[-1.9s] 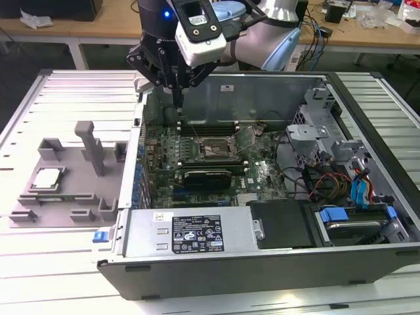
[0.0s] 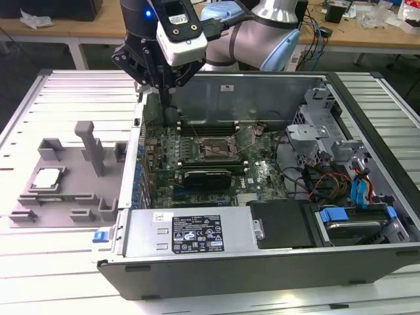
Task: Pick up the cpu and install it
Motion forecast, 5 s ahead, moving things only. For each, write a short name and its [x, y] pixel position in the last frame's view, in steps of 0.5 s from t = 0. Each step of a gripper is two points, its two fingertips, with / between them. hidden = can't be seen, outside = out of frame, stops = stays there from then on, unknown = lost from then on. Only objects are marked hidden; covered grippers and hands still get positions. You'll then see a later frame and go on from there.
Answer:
gripper: [167, 107]/[167, 107] [162, 107]/[162, 107] [156, 107]/[156, 107] [150, 108]/[149, 108] [140, 108]/[140, 108] [130, 108]/[130, 108] [119, 108]/[118, 108] [108, 108]/[108, 108] [101, 108]/[100, 108] [94, 108]/[94, 108] [86, 108]/[86, 108]

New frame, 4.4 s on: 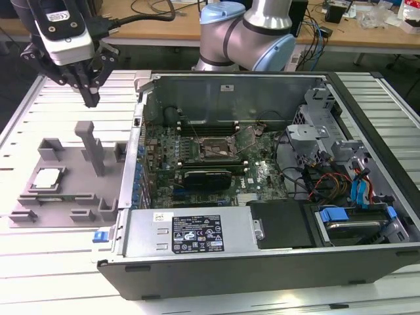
gripper: [95, 108]/[95, 108] [88, 108]/[88, 108] [81, 109]/[81, 109] [73, 109]/[73, 109] [68, 110]/[68, 110] [62, 112]/[62, 112] [57, 114]/[57, 114] [51, 117]/[51, 117] [47, 121]/[47, 121] [44, 125]/[44, 125] [43, 129]/[42, 129]

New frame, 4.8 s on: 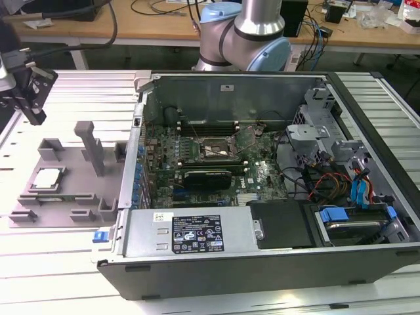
gripper: [43, 127]/[43, 127] [42, 133]/[42, 133] [41, 137]/[40, 137] [40, 139]/[40, 139] [40, 139]/[40, 139] [40, 139]/[40, 139] [40, 139]/[39, 139] [36, 140]/[36, 140] [36, 144]/[35, 144] [35, 146]/[35, 146] [35, 148]/[35, 148]

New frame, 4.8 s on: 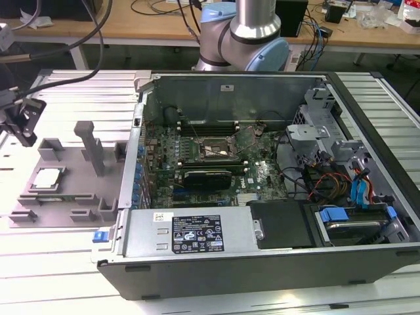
gripper: [35, 147]/[35, 147] [35, 148]/[34, 148] [34, 150]/[34, 150] [33, 151]/[33, 151] [35, 156]/[35, 156] [38, 161]/[38, 161] [41, 165]/[41, 165] [44, 169]/[44, 169] [45, 173]/[45, 173] stops

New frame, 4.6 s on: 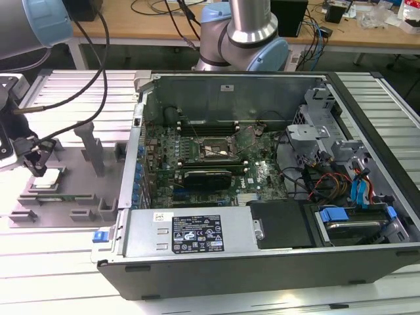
gripper: [45, 176]/[45, 176] [46, 176]/[45, 176] [55, 176]/[35, 176] [60, 175]/[28, 174] [62, 174]/[26, 174] [62, 175]/[27, 175] [64, 178]/[29, 177] [68, 181]/[33, 181] stops

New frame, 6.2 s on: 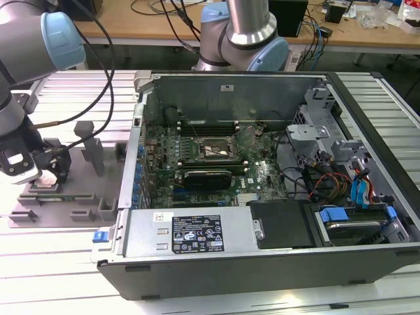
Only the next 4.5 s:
silver square CPU: [47, 178] [47, 178] [47, 178] [47, 178] [47, 178] [47, 178] [47, 178] [46, 177] [43, 172] [41, 170]
gripper: [66, 182]/[40, 183] [65, 181]/[38, 182] [66, 181]/[39, 182] [66, 181]/[39, 182] [65, 181]/[38, 182] [65, 181]/[38, 182] [63, 181]/[40, 182] [63, 181]/[41, 182] [60, 178]/[39, 179] [58, 174]/[36, 175]

